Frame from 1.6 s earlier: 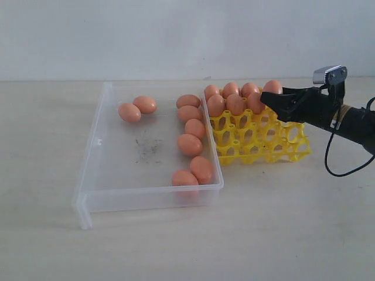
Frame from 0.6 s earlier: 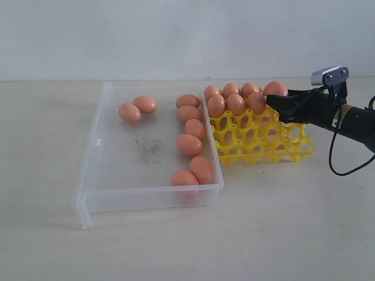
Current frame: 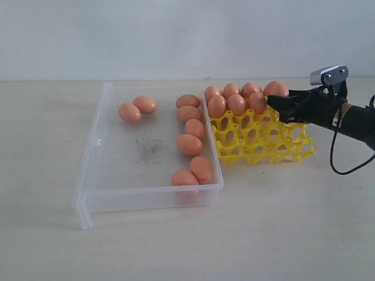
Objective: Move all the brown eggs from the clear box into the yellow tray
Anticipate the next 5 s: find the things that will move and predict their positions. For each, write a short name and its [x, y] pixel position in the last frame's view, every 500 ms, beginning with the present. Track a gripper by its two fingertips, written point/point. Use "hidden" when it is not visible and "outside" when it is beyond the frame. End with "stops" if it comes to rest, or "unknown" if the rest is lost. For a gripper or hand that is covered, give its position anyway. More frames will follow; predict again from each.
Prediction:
robot's left gripper: outside outside outside outside outside outside outside outside outside outside [108, 77]/[109, 79]
robot's right gripper: [267, 102]/[280, 97] [265, 100]/[283, 93] [237, 59]/[252, 46] [167, 103]/[187, 81] [200, 66]/[200, 65] outside outside outside stops

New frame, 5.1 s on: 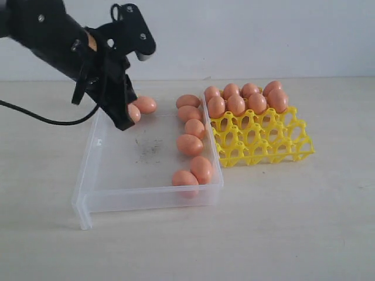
brown egg: [129, 112] [129, 112] [129, 112] [129, 112] [129, 112] [129, 112] [129, 112] [129, 109] hidden [121, 108] hidden
brown egg: [145, 105] [145, 105] [145, 105] [145, 105] [145, 105] [145, 105] [145, 105] [147, 105] [149, 106] [150, 106] [154, 105]
robot's left gripper: [127, 95]/[128, 96] [143, 105]/[142, 107] [147, 88]/[146, 98] [141, 79]/[138, 95] [133, 74]/[123, 111] [131, 96]/[120, 130] [134, 97]/[124, 131] [135, 104]/[129, 125] [130, 98]/[126, 120] [120, 100]/[118, 121] [132, 89]/[148, 100]

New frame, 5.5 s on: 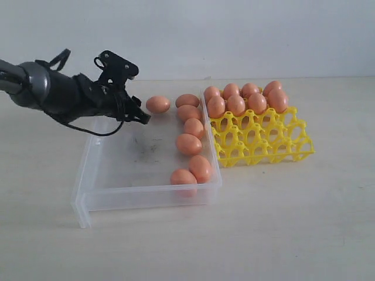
brown egg: hidden [158, 87] [192, 69] [208, 97] [148, 105] [184, 82] [207, 113] [210, 97] hidden [221, 68] [223, 90]
brown egg: [158, 104] [161, 109] [163, 115] [173, 124] [175, 125] [175, 125] hidden hidden [175, 125] stops
robot's left gripper: [120, 98]/[139, 108] [157, 95]/[175, 102] [184, 68]/[201, 74] [217, 87]/[231, 103] [133, 93]/[149, 106] [202, 79]/[213, 99] [213, 120]/[204, 145] [208, 106]/[186, 117] [245, 66]/[261, 84] [215, 72]/[233, 72] [215, 99]/[229, 93]

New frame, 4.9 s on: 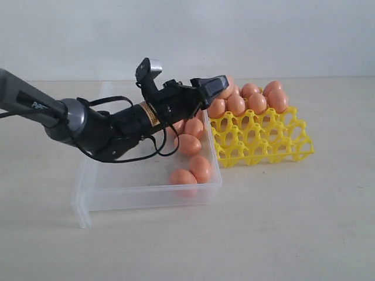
brown egg: [223, 87] [221, 99] [220, 111] [219, 119] [219, 120] [219, 120] [219, 121] [219, 120] [220, 120] [226, 121] [236, 124]
brown egg: [175, 125] [175, 125] [175, 125] [174, 125] [173, 125] [172, 125] [172, 125] [171, 125] [169, 124] [165, 124] [163, 124]
brown egg: [188, 144] [188, 144] [188, 144] [188, 144] [186, 144] [185, 144] [184, 144] [184, 144] [182, 144] [178, 144] [176, 144]
yellow egg tray: [260, 130] [260, 130] [260, 130] [260, 130] [260, 130] [260, 130] [260, 130] [260, 130] [260, 130] [264, 130] [270, 129]
clear plastic box: [149, 150] [149, 150] [149, 150] [148, 150] [147, 150] [145, 150] [145, 150] [145, 150] [143, 150] [137, 150] [135, 150]
robot's left gripper: [215, 86]/[228, 80] [200, 82]/[217, 78] [214, 94]/[231, 94] [210, 114]/[226, 114] [206, 108]/[222, 109] [207, 104]/[227, 106] [210, 108]/[223, 110] [219, 113]/[221, 113] [212, 118]/[214, 118] [203, 109]/[204, 110] [225, 103]/[226, 103]

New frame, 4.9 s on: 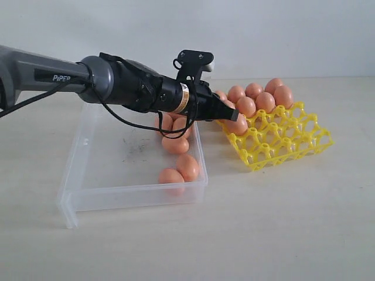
robot's left gripper: [224, 107]/[225, 108] [244, 102]/[246, 103] [218, 108]/[220, 108] [215, 106]/[217, 106] [149, 59]/[151, 60] [170, 103]/[170, 105] [198, 72]/[199, 73] [215, 82]/[216, 82] [187, 77]/[188, 78] [174, 105]/[174, 107] [168, 151]/[167, 153]

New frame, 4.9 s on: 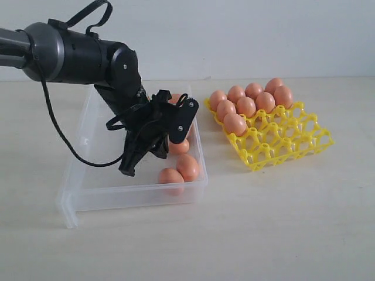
brown egg: [176, 144] [176, 144] [176, 144] [180, 143] [202, 88] [275, 61] [294, 59] [313, 57] [288, 76] [261, 95] [266, 102]
clear plastic box: [135, 150] [135, 150] [135, 150] [137, 149] [144, 148] stops
robot's left gripper: [164, 153]/[163, 155] [180, 123]/[170, 149] [182, 124]/[174, 150] [183, 134]/[177, 155] [199, 85]/[207, 97] [263, 55]/[284, 69] [318, 61]/[323, 89] [326, 42]/[354, 48] [280, 90]/[293, 104] [258, 93]/[270, 105] [263, 103]/[276, 115]

